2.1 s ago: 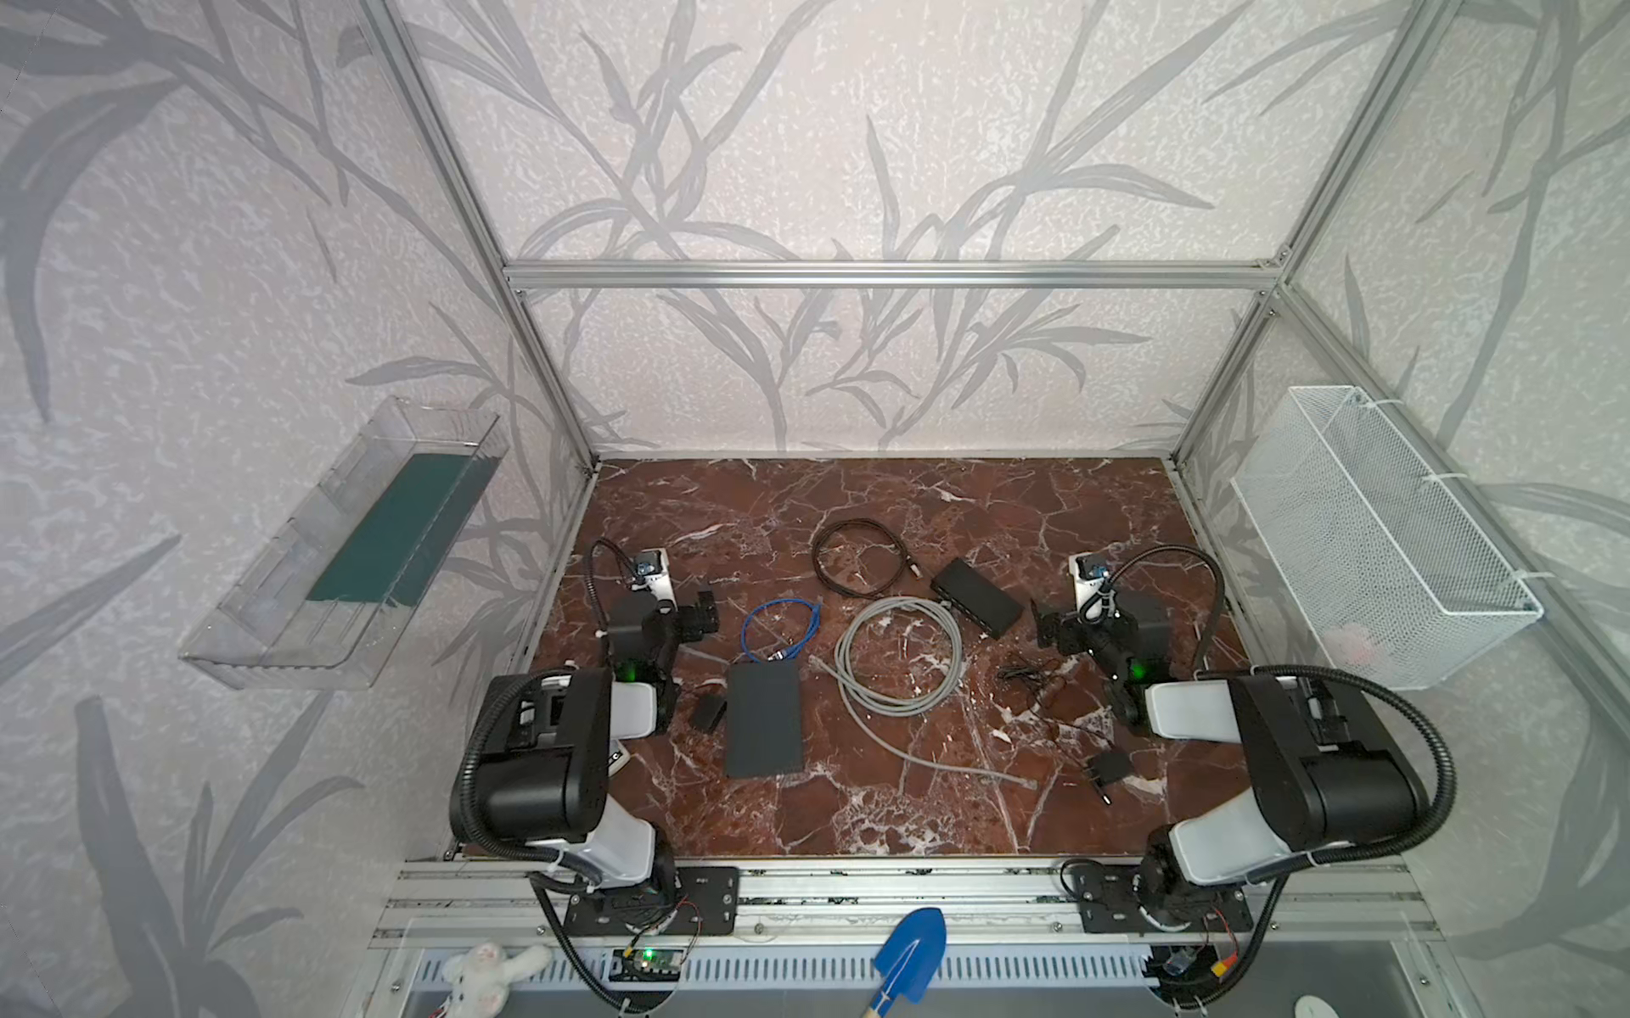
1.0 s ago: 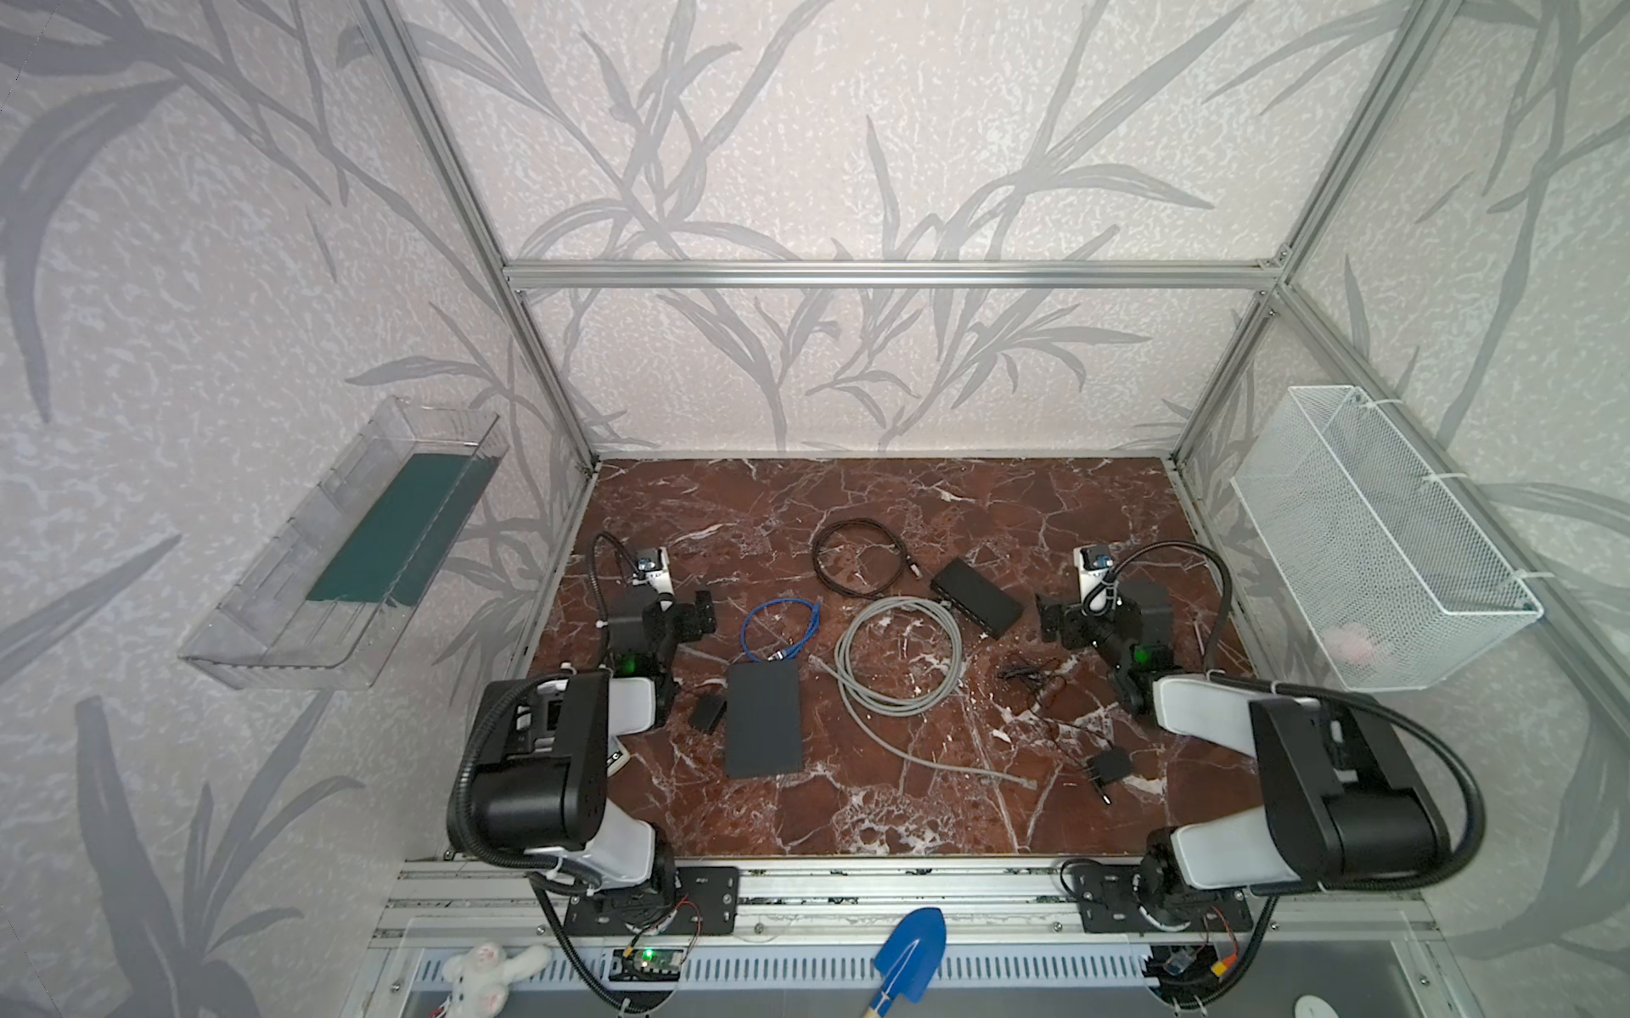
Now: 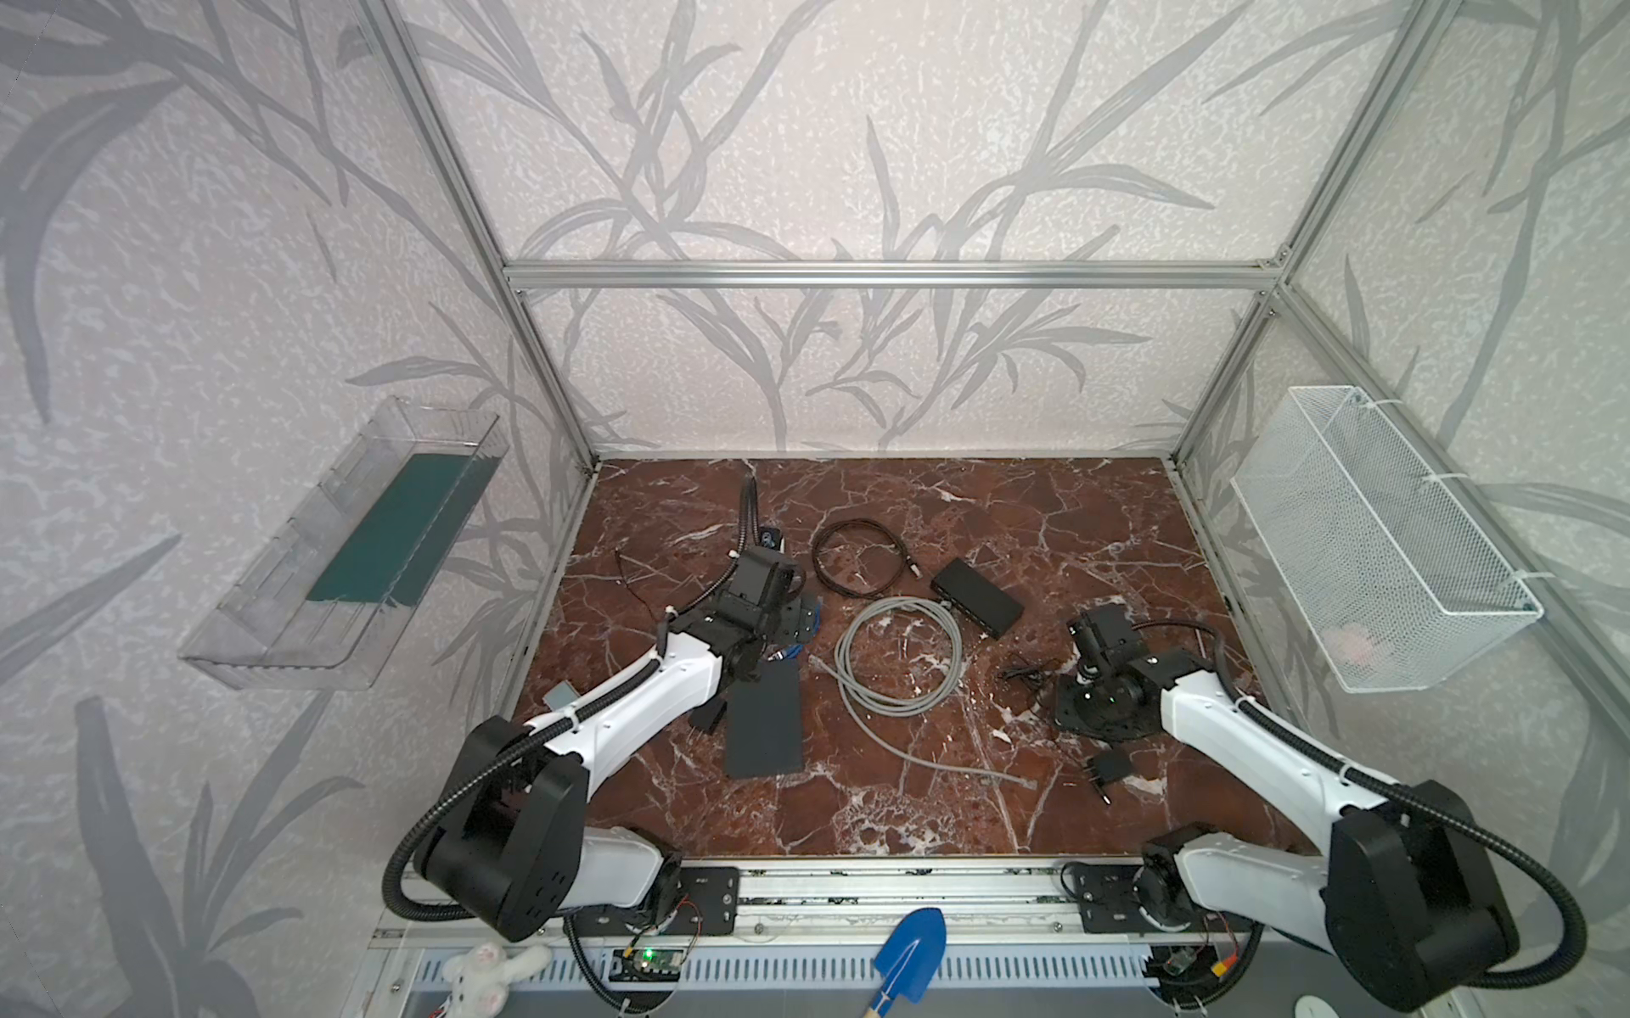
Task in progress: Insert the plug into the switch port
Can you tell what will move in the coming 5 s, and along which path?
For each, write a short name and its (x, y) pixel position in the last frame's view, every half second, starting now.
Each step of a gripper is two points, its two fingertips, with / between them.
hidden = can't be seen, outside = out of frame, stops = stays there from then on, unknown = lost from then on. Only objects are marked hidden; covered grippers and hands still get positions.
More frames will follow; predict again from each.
robot's left gripper: (742, 598)/(802, 605) (745, 598)/(805, 606) (749, 594)/(808, 603) (752, 596)/(811, 607) (821, 626)/(869, 640) (935, 680)/(966, 698) (965, 699)/(989, 713) (980, 700)/(993, 709) (982, 707)/(986, 709) (960, 695)/(963, 697) (932, 679)/(934, 681)
robot's right gripper: (1048, 717)/(1077, 723) (1037, 729)/(1061, 733) (1032, 715)/(1060, 720) (1039, 738)/(1059, 741) (1014, 679)/(1014, 679) (1006, 646)/(1006, 647) (1009, 646)/(1009, 646) (1007, 639)/(1007, 639) (1006, 638)/(1007, 638) (1017, 621)/(1036, 635) (982, 672)/(987, 650)

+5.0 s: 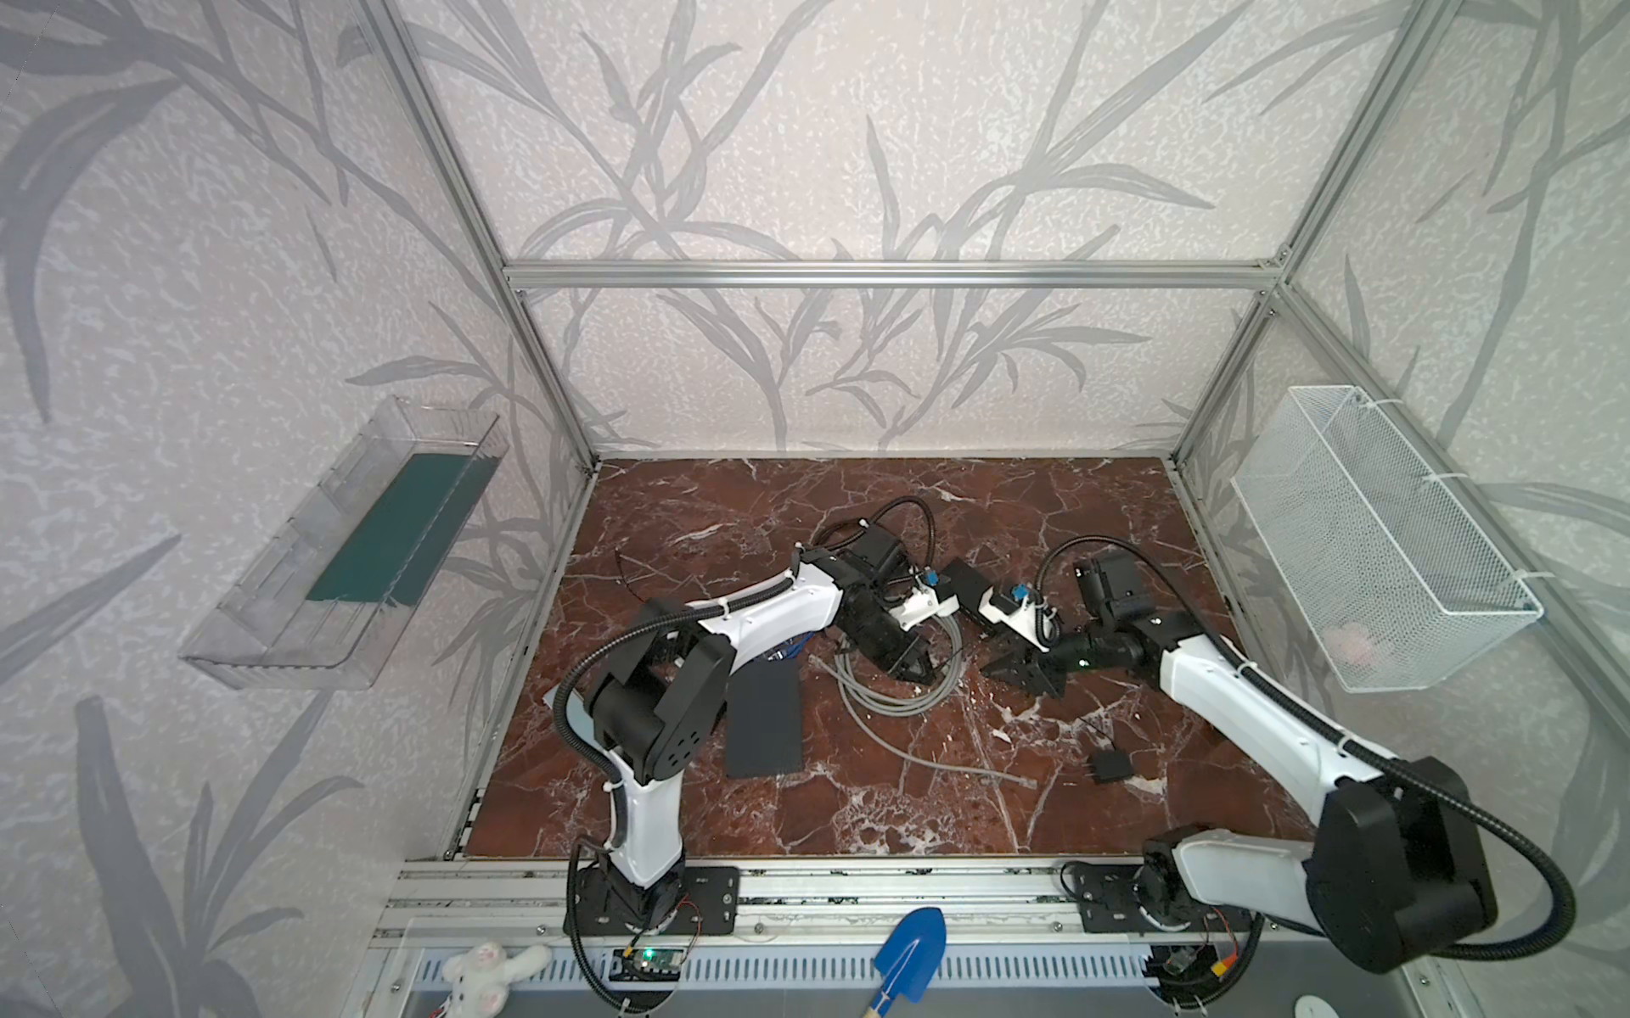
dark grey network switch: (764, 718) (764, 718) (764, 718) (764, 718) (764, 718) (764, 718) (765, 718) (773, 723) (795, 730) stops
robot's left gripper: (932, 679)/(934, 681) (931, 679)/(933, 681) (932, 677)/(934, 678) (921, 675)/(931, 680) (848, 618)/(869, 618) (717, 669)/(756, 656) (720, 701)/(758, 688) (744, 714)/(780, 700) (770, 720)/(803, 710) (771, 711)/(807, 701) (774, 707)/(810, 700)
robot's right gripper: (982, 672)/(987, 650) (955, 665)/(957, 639) (941, 674)/(940, 657) (941, 669)/(941, 666) (935, 675)/(935, 671) (876, 709)/(876, 705) (874, 708)/(874, 704) (873, 709)/(873, 705) (862, 708)/(862, 704) (862, 727)/(862, 724) (857, 725)/(858, 723)

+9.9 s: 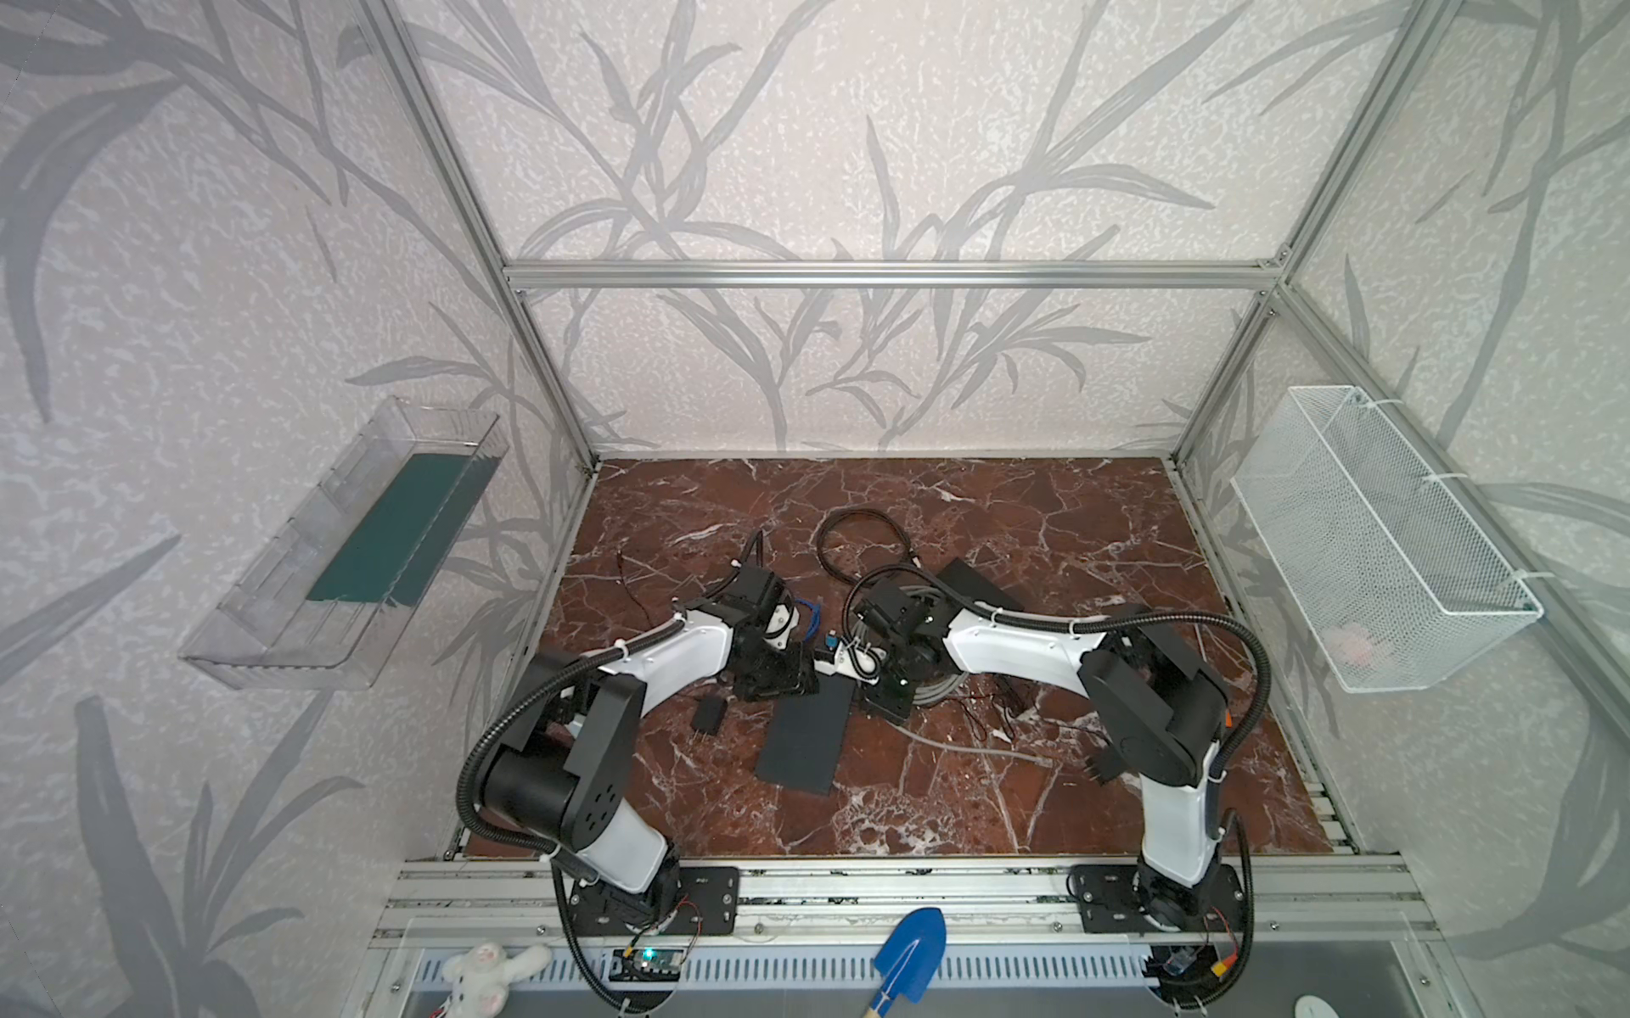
small black power adapter: (1108, 763) (1108, 763) (1108, 763) (1108, 763) (1108, 763) (1100, 753) (1090, 725) (1090, 698) (1090, 672) stops
robot's left gripper: (793, 698)/(823, 694) (781, 693)/(814, 686) (763, 681)/(796, 672) (758, 673)/(793, 663) (758, 673)/(794, 663) (758, 674)/(793, 663) (758, 675)/(793, 665) (759, 670)/(795, 660) (760, 662)/(796, 653) (760, 691)/(796, 680) (775, 733)/(810, 719)
robot's right gripper: (857, 710)/(858, 709) (835, 690)/(840, 673) (960, 644)/(987, 630) (1059, 699)/(1116, 708) (1074, 727)/(1132, 753) (1082, 743)/(1114, 763) (1072, 684)/(1096, 698) (1034, 634)/(1058, 640) (1078, 657)/(1102, 666) (1063, 664)/(1096, 677) (1034, 640)/(1071, 651)

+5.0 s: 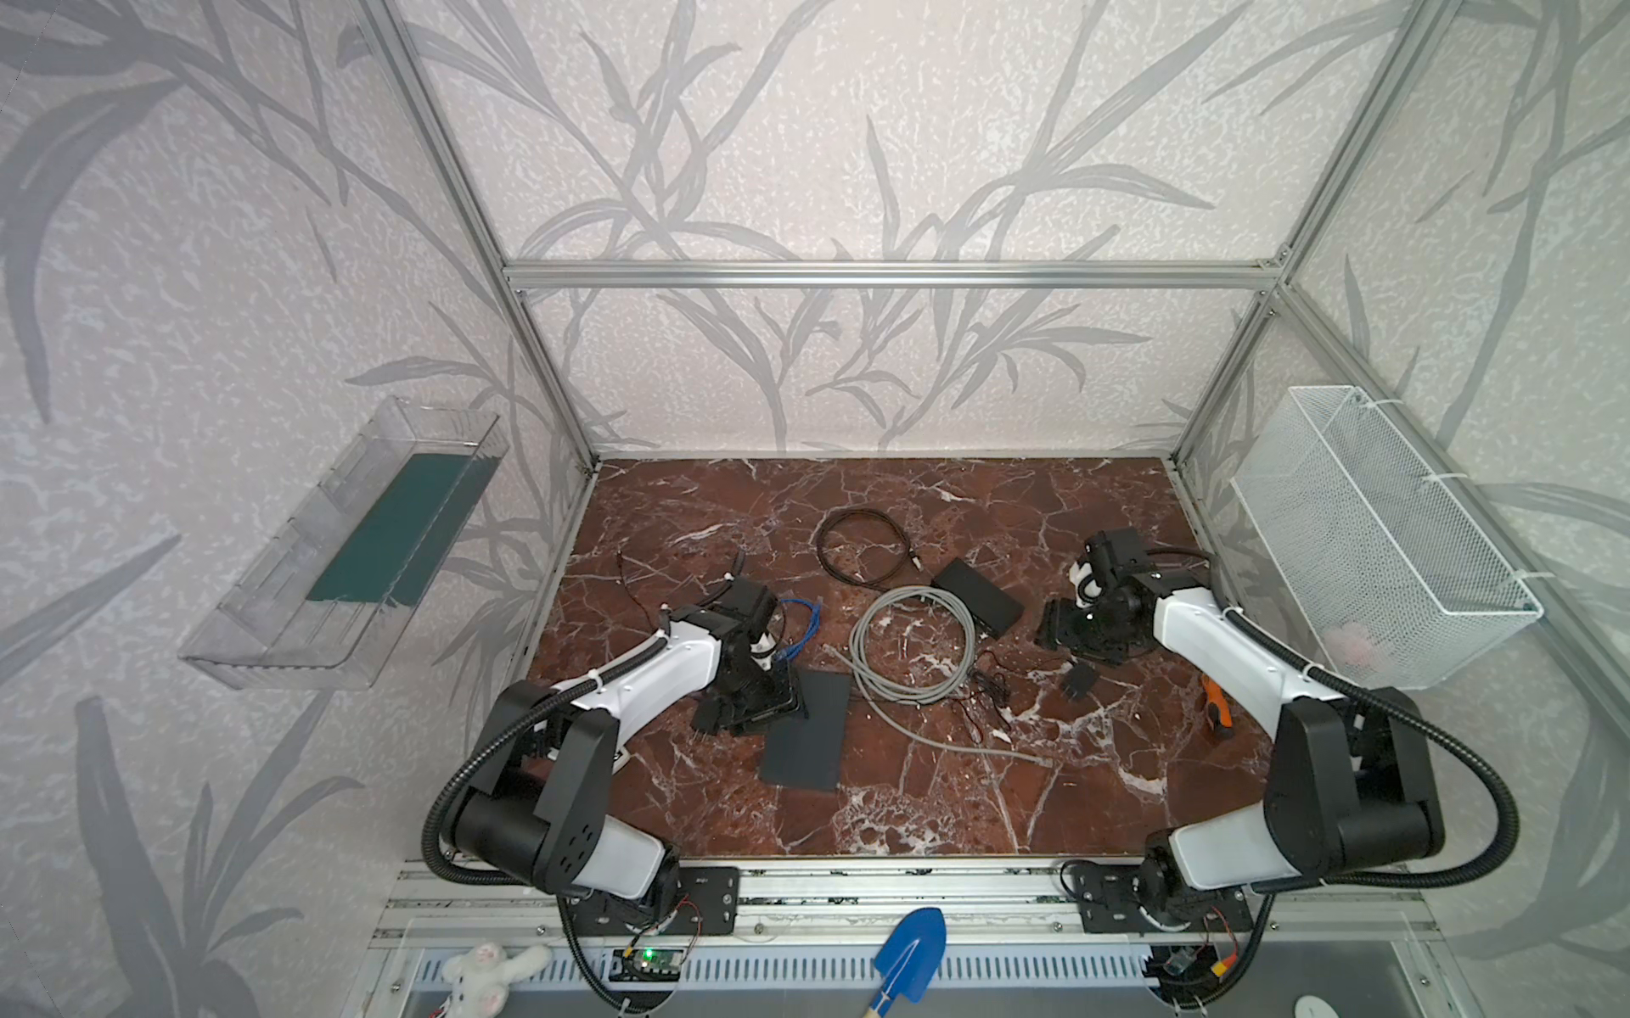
blue ethernet cable: (782, 631) (782, 631) (782, 631) (782, 631) (782, 631) (781, 631) (780, 631) (784, 611) (793, 603) (806, 607) (815, 608)
robot's left gripper: (775, 733)/(810, 719) (795, 741)/(829, 727) (763, 661)/(795, 646) (742, 663)/(774, 647) (724, 652)/(758, 640) (787, 613)/(811, 619) (810, 629)/(825, 634) (820, 592)/(821, 593) (833, 601)/(834, 602) (846, 606)/(846, 607) (852, 606)/(852, 606)
robot's right gripper: (1034, 640)/(1071, 651) (980, 648)/(1015, 648) (883, 652)/(911, 637) (850, 665)/(878, 647) (849, 663)/(873, 647) (874, 626)/(904, 613) (890, 632)/(920, 622) (878, 606)/(907, 597) (872, 564)/(892, 571) (855, 575)/(868, 580) (852, 581)/(857, 584)

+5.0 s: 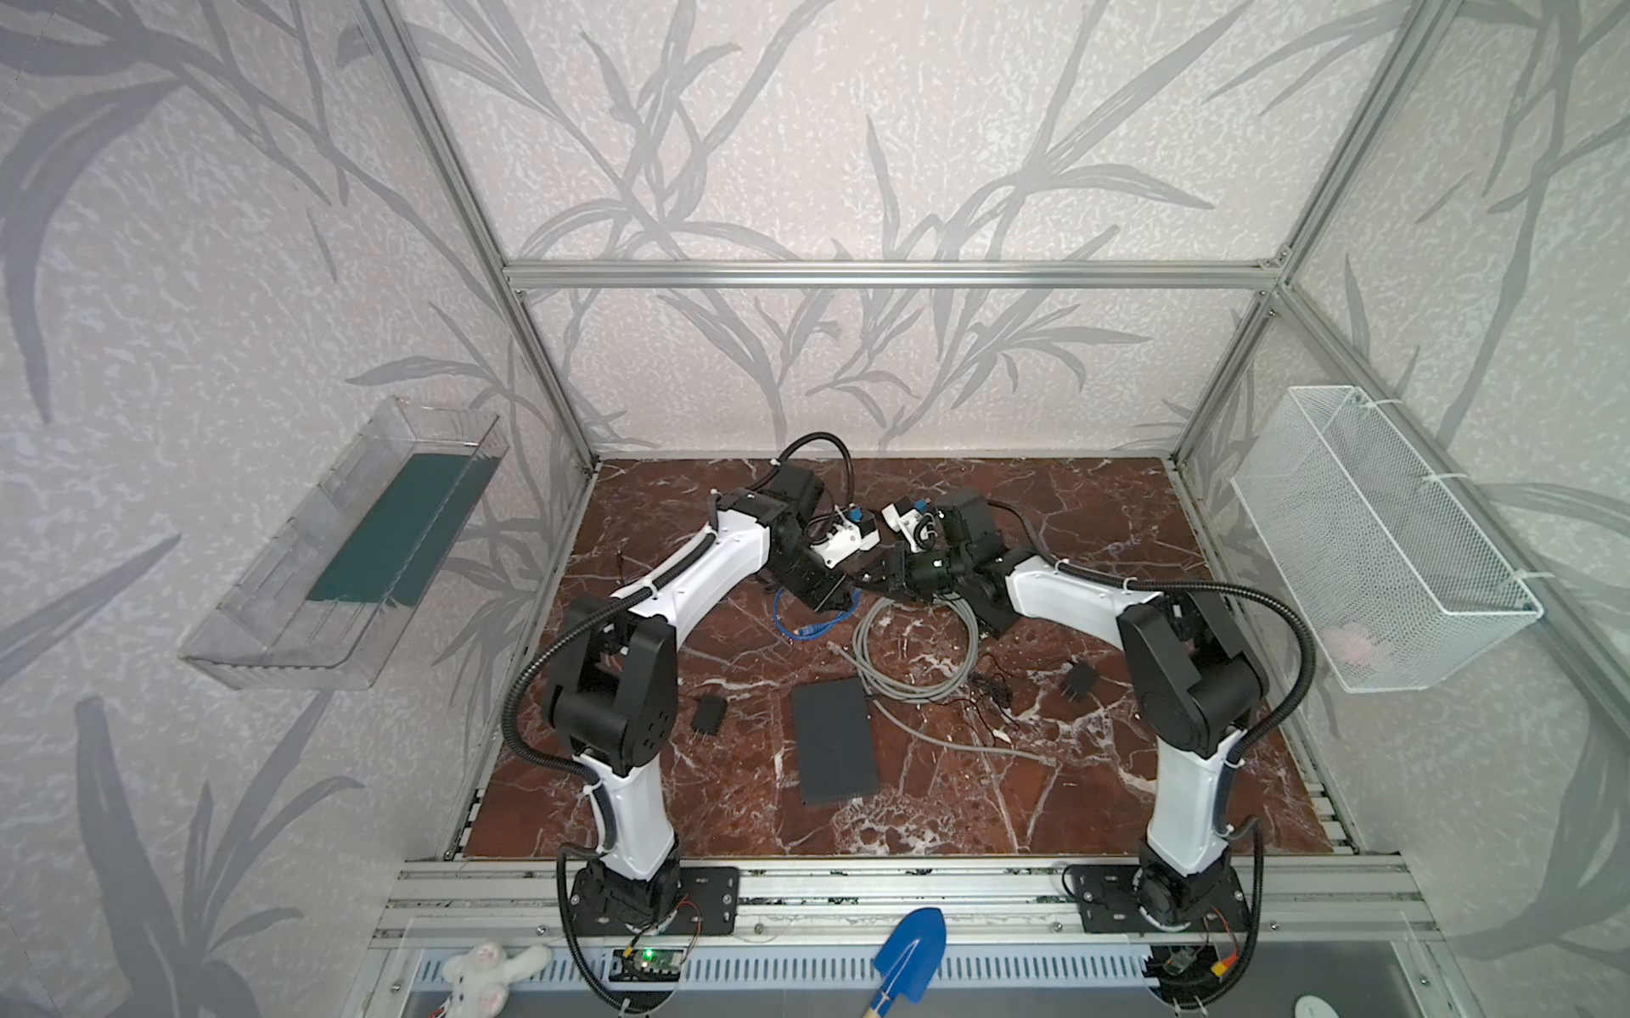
blue ethernet cable: (815, 608) (825, 613) (838, 606) (838, 601) (830, 608) (836, 616) (838, 621) (838, 620) (842, 615) stops
robot's left gripper: (852, 606)/(852, 606) (842, 598)/(857, 609) (855, 606)/(876, 622) (867, 606)/(876, 612) (862, 618)/(864, 620) (874, 629)/(875, 630) (874, 632)/(876, 633) (875, 632)/(876, 633) (864, 620)/(875, 626) (869, 611)/(885, 625) (868, 600)/(883, 613)
robot's right gripper: (852, 581)/(857, 584) (862, 591)/(865, 593) (877, 587)/(881, 590) (877, 580)/(881, 583) (908, 579)/(921, 586) (888, 593)/(892, 589) (877, 589)/(879, 587) (877, 593)/(878, 592) (885, 606)/(887, 607) (889, 595)/(891, 596) (887, 590)/(889, 592)

